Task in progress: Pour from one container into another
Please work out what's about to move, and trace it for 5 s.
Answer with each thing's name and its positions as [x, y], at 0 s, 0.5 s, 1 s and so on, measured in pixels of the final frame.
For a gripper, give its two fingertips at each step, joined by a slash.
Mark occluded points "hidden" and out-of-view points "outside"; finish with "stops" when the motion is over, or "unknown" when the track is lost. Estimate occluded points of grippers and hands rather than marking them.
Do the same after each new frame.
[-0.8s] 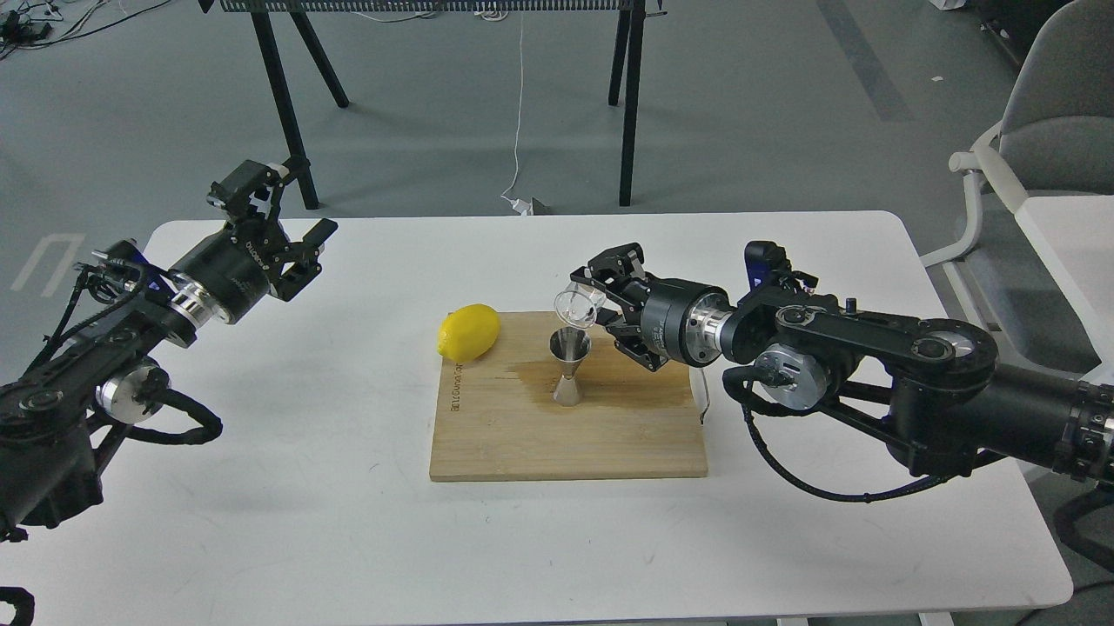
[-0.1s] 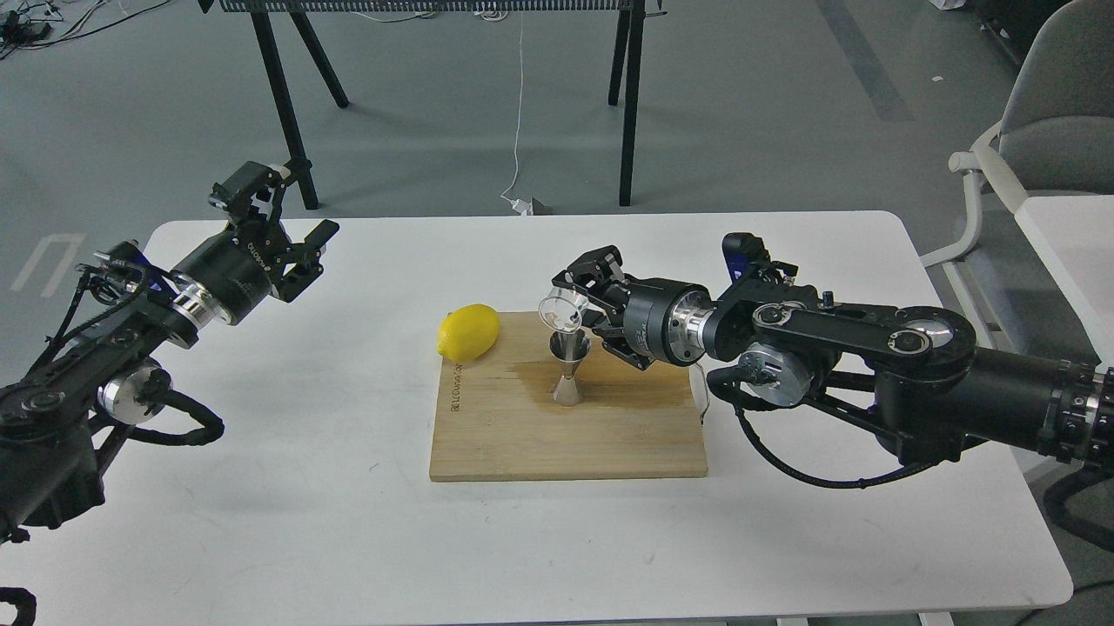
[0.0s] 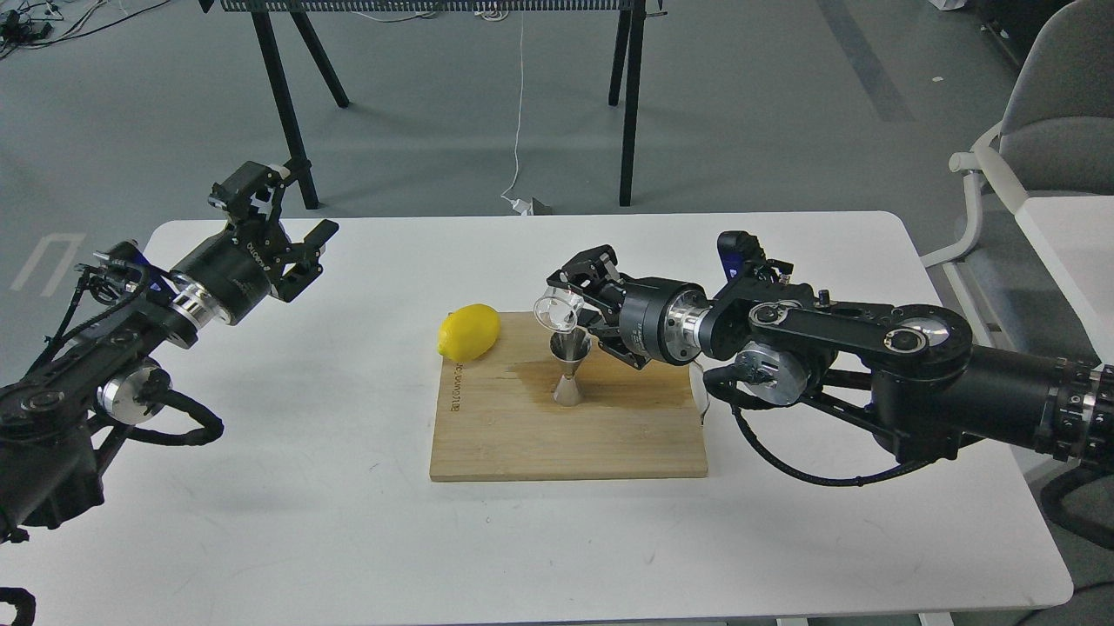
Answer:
small clear glass cup: [560, 308] [555, 312] [552, 315] [559, 312] [565, 312] [568, 312] [566, 292] [621, 266] [736, 285] [862, 333] [862, 347]
robot's right gripper: [557, 279]/[572, 310] [557, 281]/[574, 310] [542, 279]/[562, 306] [545, 284]/[567, 309] [558, 284]/[580, 308] [556, 278]/[581, 300] [553, 280]/[579, 301] [609, 216]/[615, 253] [763, 256]/[736, 288] [871, 316]/[833, 330] [879, 340]/[842, 347]

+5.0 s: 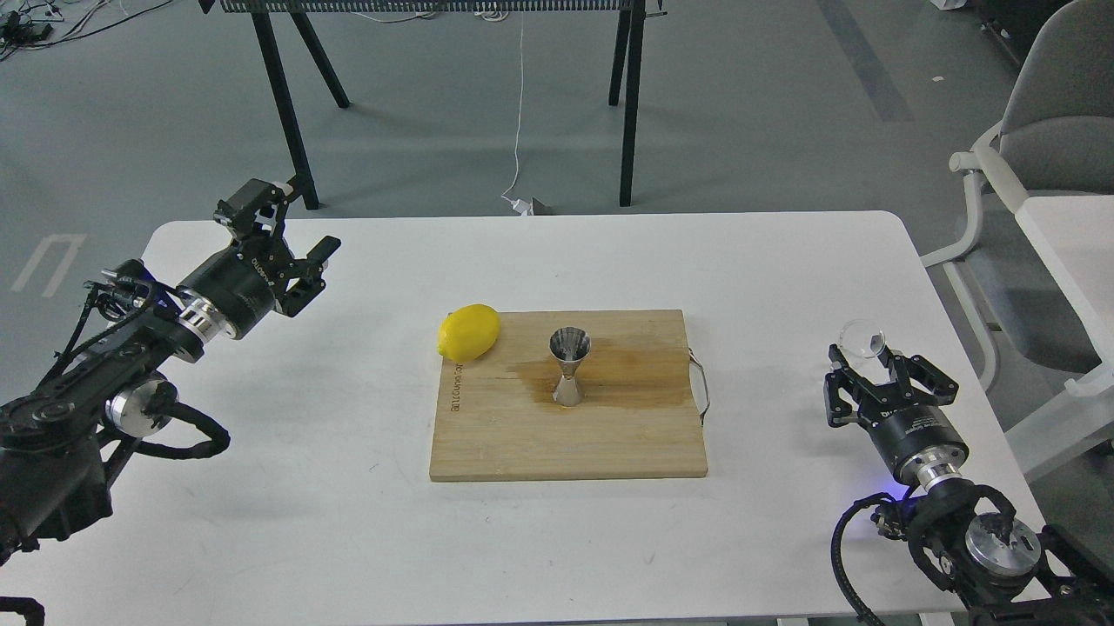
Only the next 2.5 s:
small clear glass cup: [862, 348] [844, 364] [827, 376] [823, 376] stops
robot's left gripper: [309, 183]/[334, 239] [308, 182]/[333, 239] [308, 183]/[333, 239] [307, 182]/[332, 239] [305, 186]/[330, 241] [279, 195]/[311, 251]
robot's right gripper: [878, 340]/[841, 347] [855, 349]/[818, 355] [846, 368]/[808, 374] [849, 382]/[787, 395] [871, 416]/[806, 435] [958, 301]/[879, 333]

